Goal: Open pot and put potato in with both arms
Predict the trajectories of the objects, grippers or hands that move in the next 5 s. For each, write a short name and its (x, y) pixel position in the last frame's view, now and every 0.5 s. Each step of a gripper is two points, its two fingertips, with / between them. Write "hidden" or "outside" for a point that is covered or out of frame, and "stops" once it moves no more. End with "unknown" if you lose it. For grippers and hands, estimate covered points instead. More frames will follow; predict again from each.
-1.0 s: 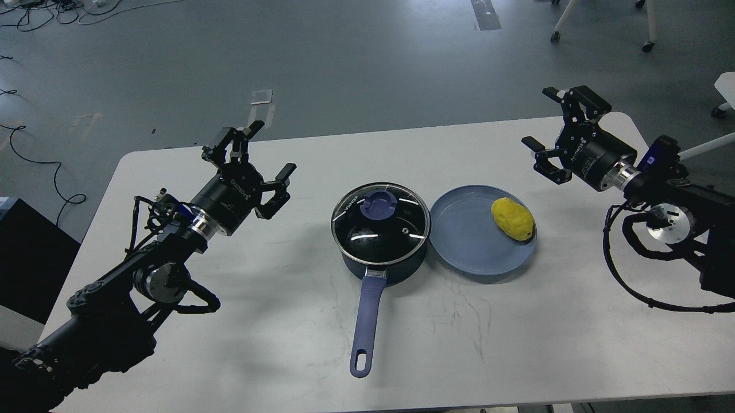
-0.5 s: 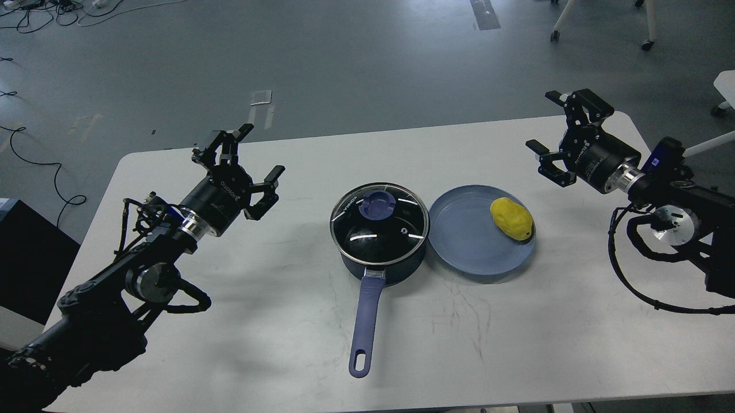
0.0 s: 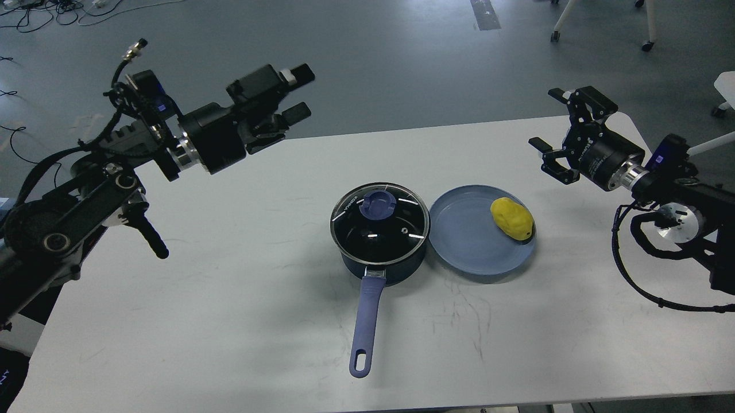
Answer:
glass lid with blue knob: (380, 221) (380, 221) (380, 221) (380, 221) (361, 225) (302, 236) (242, 248) (214, 259) (214, 264) stops
robot's left gripper: (316, 75)/(314, 108) (393, 216)/(366, 183) (397, 224)/(371, 193) (399, 230)/(374, 199) (395, 218)/(386, 208) (373, 190)/(364, 179) (247, 226)/(236, 217) (219, 256)/(198, 243) (234, 251)/(201, 238) (219, 112)/(212, 145) (200, 76)/(217, 120)
robot's right gripper: (550, 92)/(530, 138) (555, 92)/(534, 138) (556, 92)/(536, 138) (558, 90)/(538, 137) (558, 91)/(538, 137) (558, 90)/(537, 136) (557, 91)/(537, 137) (560, 90)/(540, 136) (569, 87)/(548, 133) (542, 97)/(548, 138) (512, 159)/(550, 159)

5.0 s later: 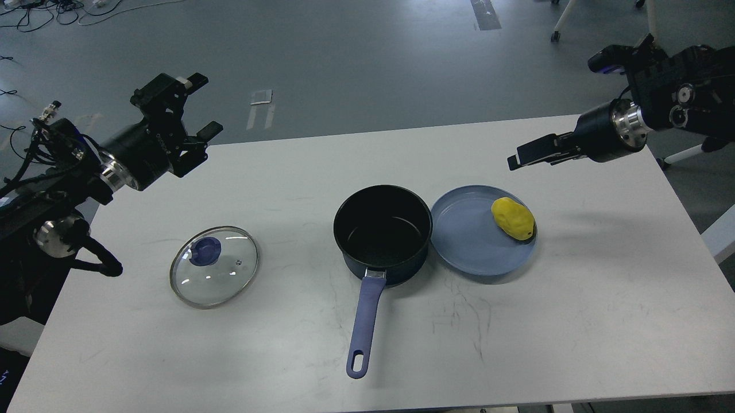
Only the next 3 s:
yellow potato: (512, 218) (512, 218) (512, 218) (504, 214) (484, 205) (408, 206) (396, 237)
robot's right gripper: (512, 169)/(551, 165) (517, 198)/(555, 180) (501, 219)/(537, 200) (497, 230)/(514, 220) (485, 217)/(489, 215) (395, 220)/(411, 212) (384, 218)/(420, 203)

